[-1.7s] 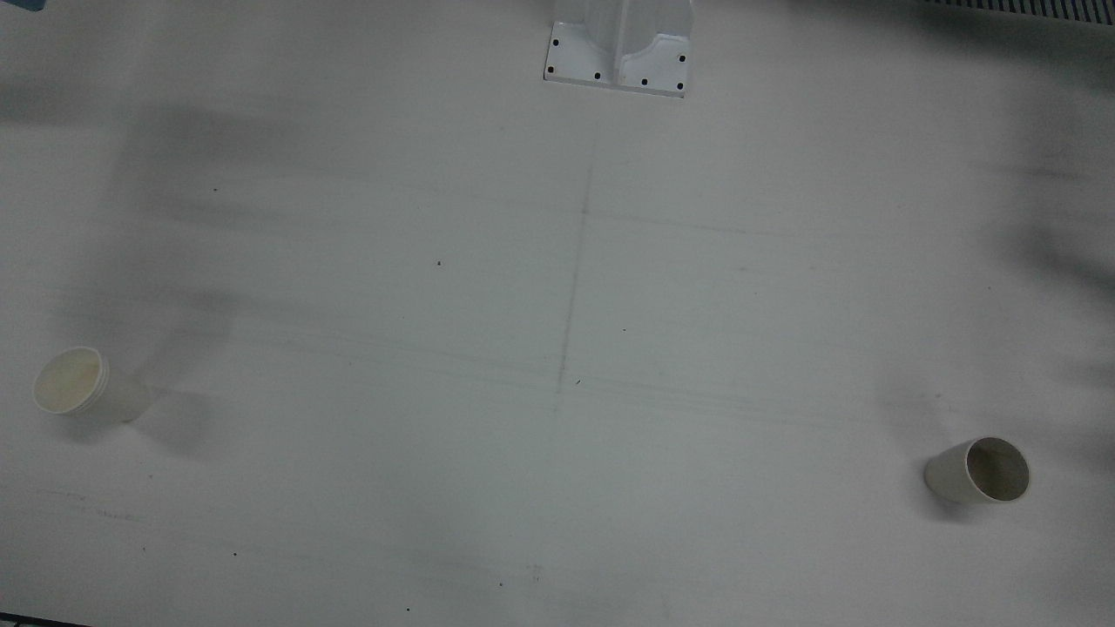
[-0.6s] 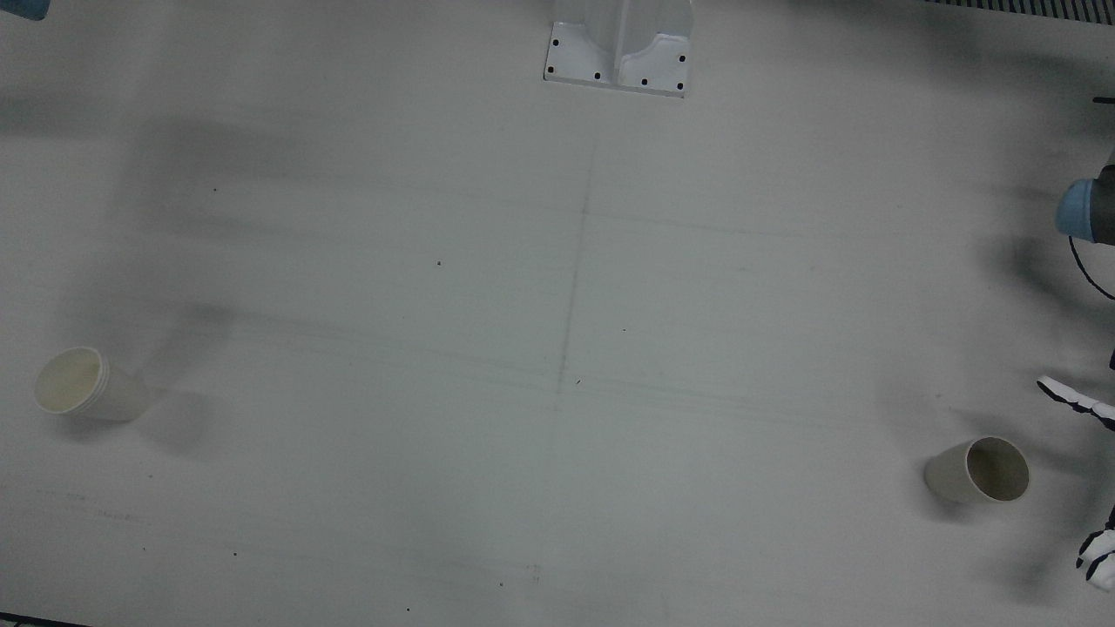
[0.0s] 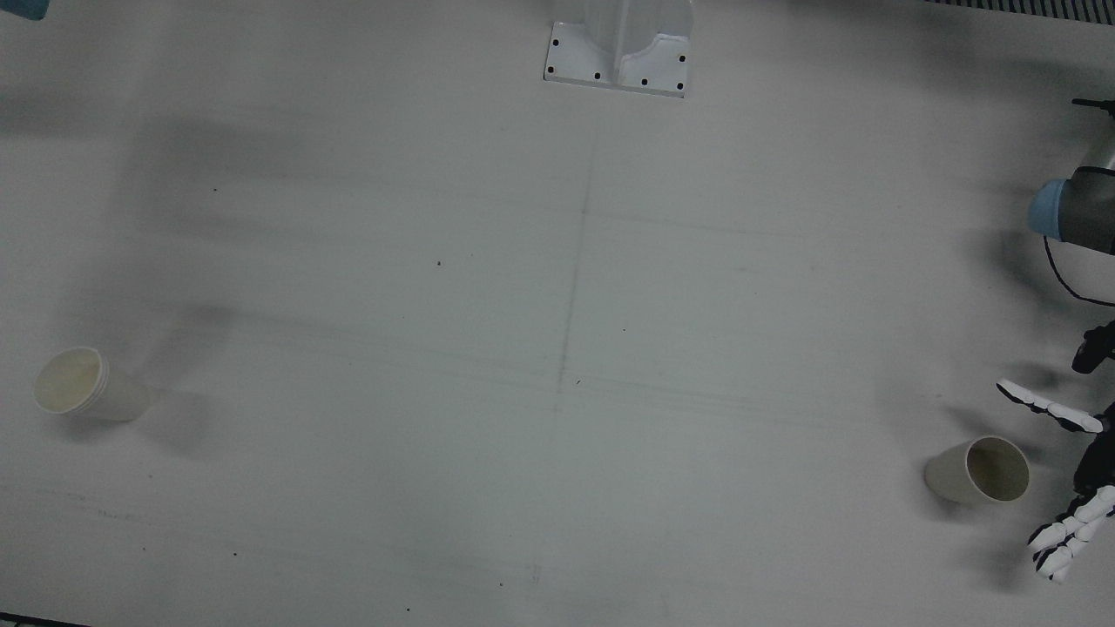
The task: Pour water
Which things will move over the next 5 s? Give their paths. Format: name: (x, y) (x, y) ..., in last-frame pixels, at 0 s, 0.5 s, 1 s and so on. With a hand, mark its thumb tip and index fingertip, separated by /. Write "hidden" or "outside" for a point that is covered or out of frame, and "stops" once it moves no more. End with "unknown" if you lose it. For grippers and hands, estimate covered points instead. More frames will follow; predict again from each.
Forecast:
beige paper cup: (977, 472) (976, 471) (974, 470) (965, 469) (956, 467) (947, 465) (944, 461) stops
left robot hand: outside outside outside outside outside outside outside outside (61, 293)/(12, 417) (117, 303)/(37, 439) (127, 314)/(50, 444)
right robot hand: (998, 383)/(1030, 545) (973, 388)/(994, 544) (948, 393)/(959, 543) (930, 403)/(940, 525) (913, 413)/(922, 504) (895, 422)/(904, 484) (893, 424)/(901, 478) stops

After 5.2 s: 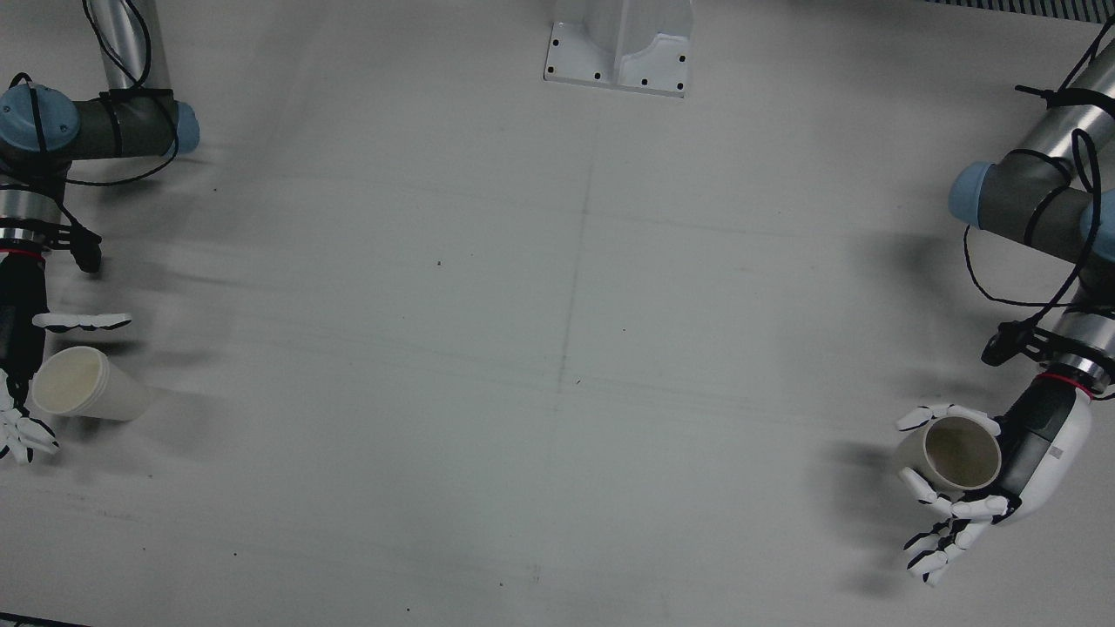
white paper cup: (91, 385) (90, 387) (81, 380) (61, 357) (60, 325) (66, 289) (120, 263) (179, 238) (241, 222) (306, 212) hidden
beige paper cup: (950, 455) (958, 453) (962, 452) (957, 448) (822, 397) (645, 331) (559, 298) (482, 268) (442, 255) (427, 252) (473, 277)
left robot hand: (131, 319)/(56, 446) (147, 349)/(85, 434) (152, 362)/(95, 418) (140, 347)/(76, 395) (145, 319)/(72, 366) (156, 287)/(73, 335) (179, 247)/(122, 307) (203, 206)/(176, 279) (247, 187)/(236, 261) (305, 182)/(300, 249) outside
right robot hand: (897, 427)/(904, 470) (907, 426)/(914, 469) (910, 424)/(917, 467) (904, 420)/(911, 464) (795, 367)/(777, 411) (654, 297)/(602, 342) (572, 266)/(518, 313) (497, 239)/(443, 289) (458, 226)/(404, 276) (444, 223)/(390, 272) (486, 245)/(435, 294)

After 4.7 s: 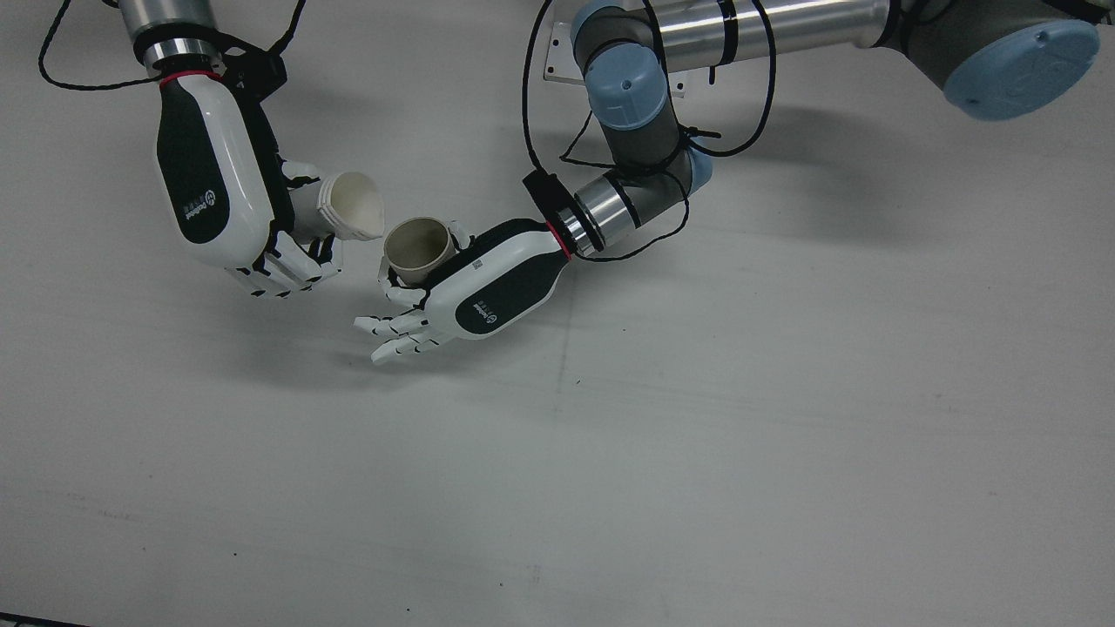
beige paper cup: (420, 251) (523, 301) (627, 352) (734, 394) (846, 425) (959, 455) (1017, 460) (1069, 462) (1089, 463) stops
right robot hand: (437, 221)/(383, 270) (530, 268)/(483, 317) (624, 314)/(583, 363) (718, 356)/(688, 403) (814, 392)/(798, 435) (910, 429)/(908, 467) (969, 435)/(971, 474) (1025, 438)/(1029, 477) outside outside outside

